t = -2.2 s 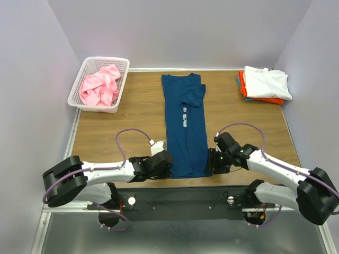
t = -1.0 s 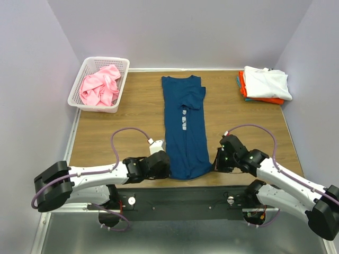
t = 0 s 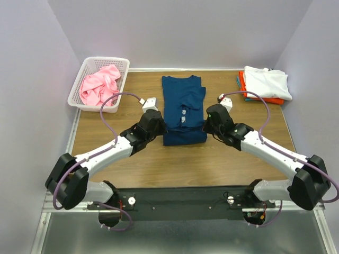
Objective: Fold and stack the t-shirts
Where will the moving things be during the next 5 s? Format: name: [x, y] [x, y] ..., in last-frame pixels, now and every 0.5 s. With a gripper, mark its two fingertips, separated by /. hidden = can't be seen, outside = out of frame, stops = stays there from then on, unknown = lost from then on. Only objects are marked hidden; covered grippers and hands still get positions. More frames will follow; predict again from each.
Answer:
robot's left gripper: [165, 124]/[165, 124] [167, 114]/[167, 114] [166, 112]/[166, 112] [164, 113]/[169, 112] [159, 112]/[174, 112] [173, 129]/[187, 130] [172, 132]/[186, 133] [169, 133]/[182, 134] [153, 134]/[168, 133] [150, 135]/[165, 134] [149, 134]/[164, 132]
robot's right gripper: [204, 124]/[204, 124] [207, 117]/[207, 117] [203, 115]/[203, 115] [202, 115]/[204, 115] [190, 113]/[204, 115] [177, 117]/[189, 120] [174, 97]/[186, 99] [192, 87]/[206, 90] [196, 86]/[209, 88] [190, 88]/[202, 89] [186, 90]/[197, 92]

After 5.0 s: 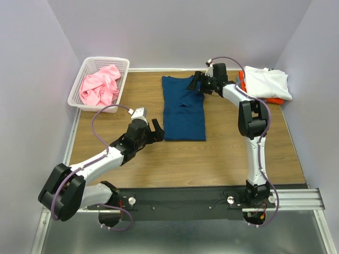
dark blue t-shirt: [184, 108] [184, 108] [184, 108] [184, 108] [184, 108] [184, 108] [184, 109] [184, 112] [185, 121] [184, 127] [183, 129]
robot's left gripper: [149, 134]/[164, 132] [148, 135]/[164, 133] [151, 136]/[166, 134] [158, 141]/[168, 140] [161, 139]/[167, 138] [165, 138]/[165, 138] [165, 138]/[165, 138] [164, 140]/[164, 140] [163, 152]/[163, 152] [161, 149]/[161, 149] [155, 140]/[155, 140]
robot's right gripper: [186, 90]/[197, 92] [185, 92]/[195, 95] [191, 92]/[203, 93] [200, 127]/[214, 131] [201, 132]/[214, 136] [198, 133]/[210, 136] [198, 136]/[204, 138] [201, 141]/[202, 141] [201, 155]/[201, 155] [202, 157]/[202, 157] [201, 149]/[201, 149]

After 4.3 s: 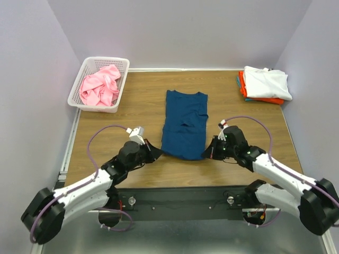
robot's left gripper: [163, 151]/[163, 151] [157, 148]/[157, 148] [155, 131]/[155, 131] [156, 114]/[156, 114] [160, 101]/[160, 101] [162, 101]/[162, 101] [158, 101]/[169, 99] [161, 100]/[176, 98] [169, 103]/[183, 101] stops
robot's right gripper: [202, 155]/[202, 155] [201, 154]/[201, 154] [203, 141]/[203, 141] [204, 127]/[204, 127] [207, 115]/[207, 115] [205, 115]/[205, 115] [201, 111]/[206, 114] [194, 104]/[206, 110] [187, 107]/[197, 113] [187, 108]/[197, 114] [189, 113]/[199, 116]

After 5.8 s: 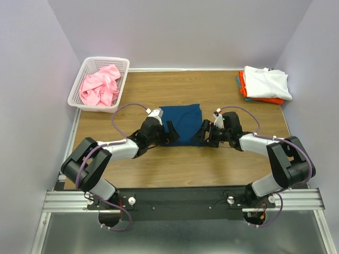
dark blue t-shirt: [181, 125] [181, 125] [181, 125] [181, 125] [192, 117] [206, 108] [235, 93] [246, 81] [252, 75] [257, 75] [263, 79]
robot's left gripper: [165, 136]/[179, 136] [147, 123]/[162, 120] [136, 132]/[152, 127] [134, 132]/[150, 126] [130, 133]/[146, 127] [127, 134]/[143, 127] [125, 136]/[141, 128] [124, 135]/[139, 127] [123, 135]/[139, 127] [123, 134]/[139, 126] [126, 130]/[141, 122]
robot's right gripper: [191, 139]/[201, 144] [196, 127]/[208, 130] [195, 121]/[208, 124] [189, 125]/[197, 125] [191, 120]/[192, 120] [217, 104]/[217, 104] [243, 86]/[243, 85] [249, 72]/[250, 72] [254, 63]/[254, 63] [262, 65]/[263, 65] [275, 74]/[276, 74]

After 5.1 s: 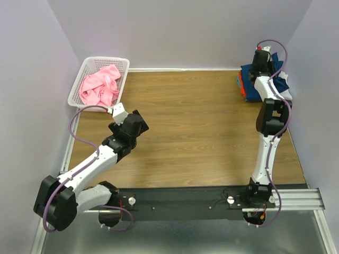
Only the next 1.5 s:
robot's left gripper: [126, 130]/[142, 122] [128, 128]/[144, 120] [128, 124]/[144, 116] [131, 120]/[147, 113]
robot's right gripper: [275, 75]/[276, 75] [271, 73]/[287, 72] [262, 68]/[280, 72] [238, 92]/[255, 98]

